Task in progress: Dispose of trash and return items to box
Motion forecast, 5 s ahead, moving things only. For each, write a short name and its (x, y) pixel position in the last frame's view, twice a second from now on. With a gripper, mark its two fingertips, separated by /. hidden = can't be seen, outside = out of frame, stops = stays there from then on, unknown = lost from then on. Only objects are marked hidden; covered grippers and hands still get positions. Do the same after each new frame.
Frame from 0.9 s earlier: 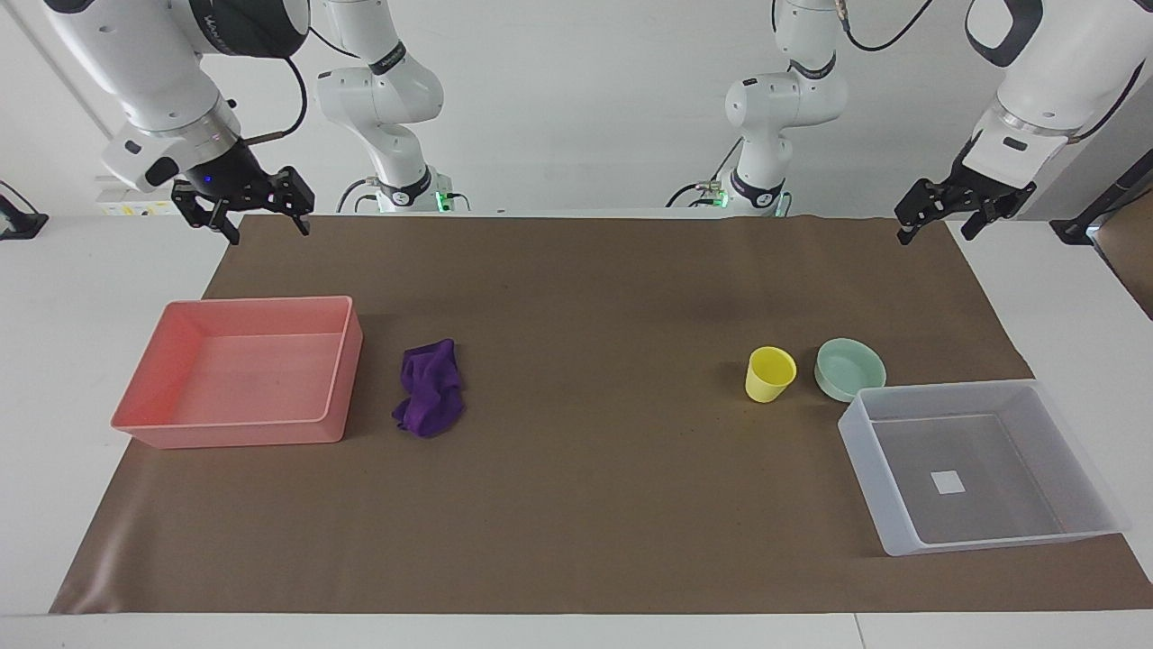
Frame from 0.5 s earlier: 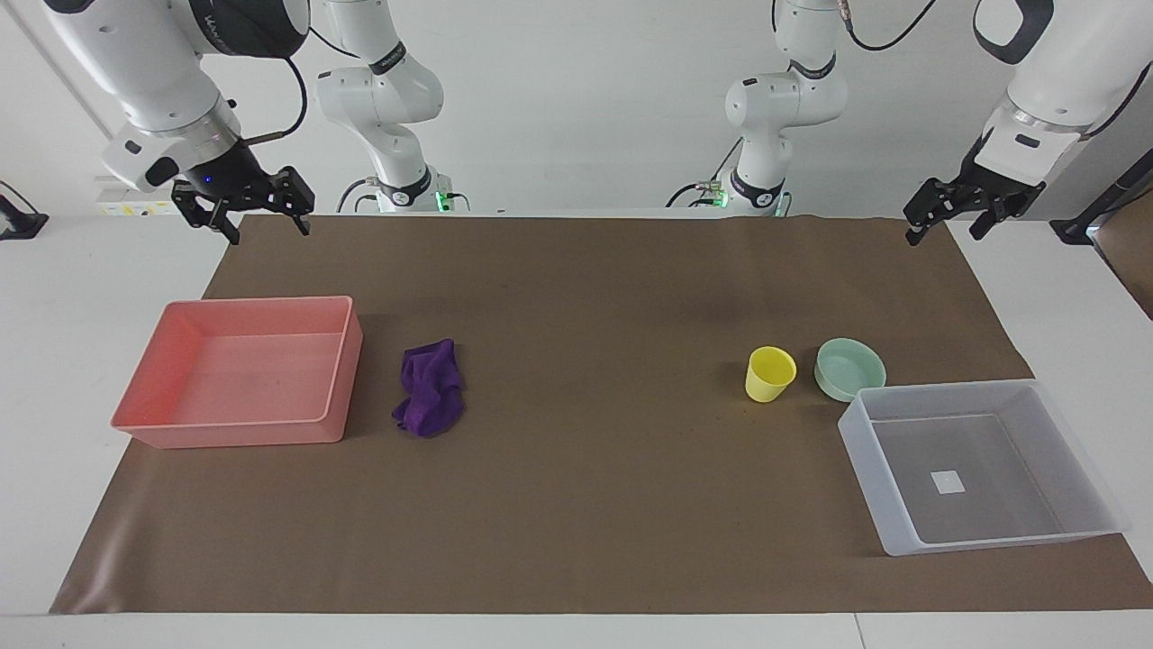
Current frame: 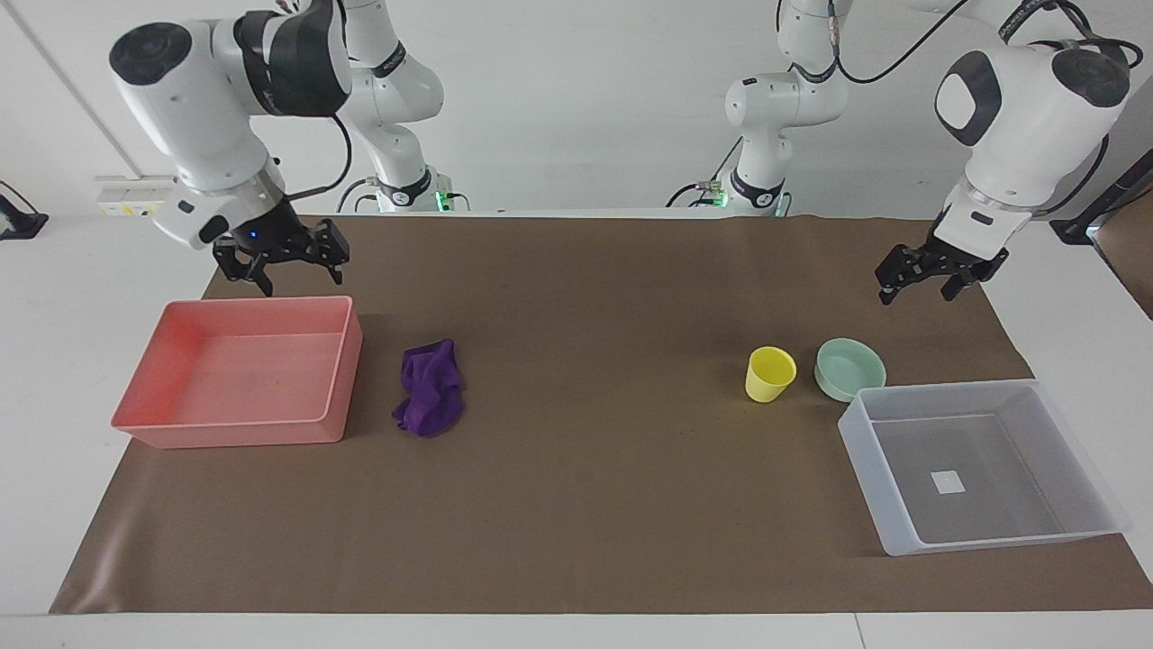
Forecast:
purple cloth: (429, 388) (429, 388) (429, 388) (424, 390) (403, 373) (333, 319) (246, 303) (273, 341) (292, 371) stops
mint green bowl: (850, 370) (850, 370) (850, 370) (850, 368) (859, 347) (949, 367) (945, 471) (940, 480) stops
robot's left gripper: (890, 300)/(947, 296) (893, 298)/(946, 290) (854, 336)/(899, 328) (851, 368)/(878, 362) (881, 344)/(883, 343) (980, 370)/(982, 370) (959, 471)/(964, 469) (968, 466)/(1003, 450) (856, 380)/(902, 365) (771, 375)/(812, 361) (781, 369)/(803, 361)
robot's right gripper: (270, 289)/(334, 279) (358, 375)/(415, 367) (385, 397)/(437, 390) (411, 407)/(428, 405) (391, 383)/(397, 382) (311, 321)/(318, 320) (226, 307)/(233, 306) (256, 348)/(265, 348) (240, 345)/(291, 340) (275, 307)/(335, 306) (257, 236)/(322, 236)

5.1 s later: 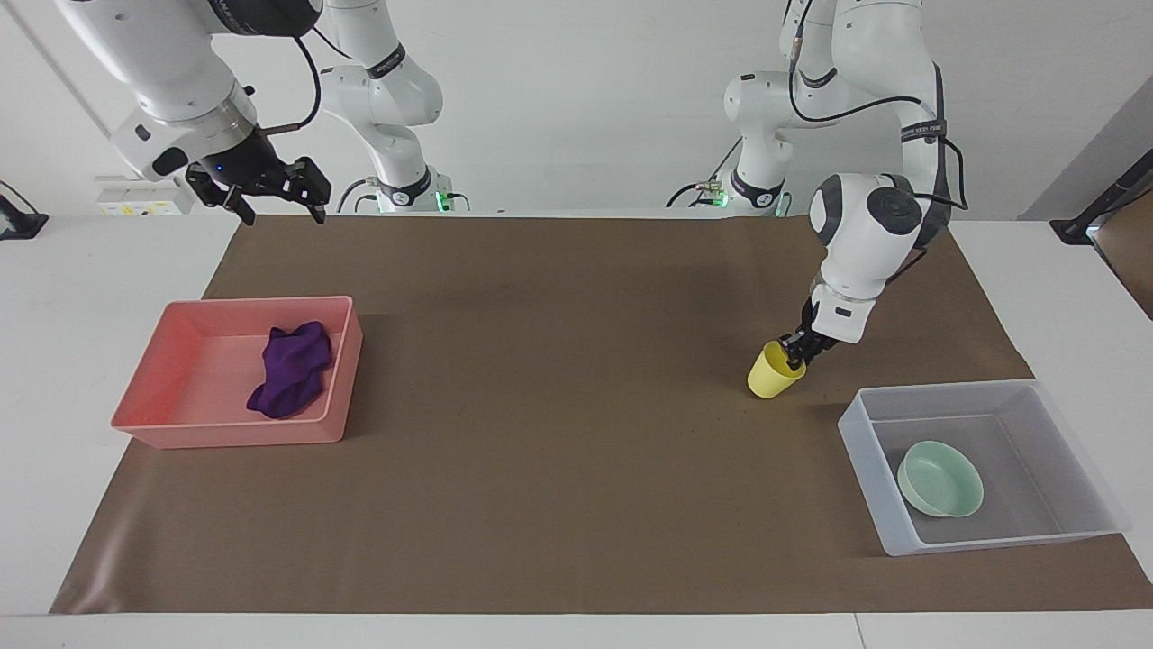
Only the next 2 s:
yellow cup: (775, 370) (807, 354) (979, 404) (957, 474) (955, 476)
robot's left gripper: (790, 368)/(803, 363) (828, 345)/(830, 345) (1010, 402)/(1011, 401) (973, 459)/(974, 458) (959, 442)/(987, 423)
robot's right gripper: (254, 221)/(319, 221) (261, 203)/(325, 199) stops

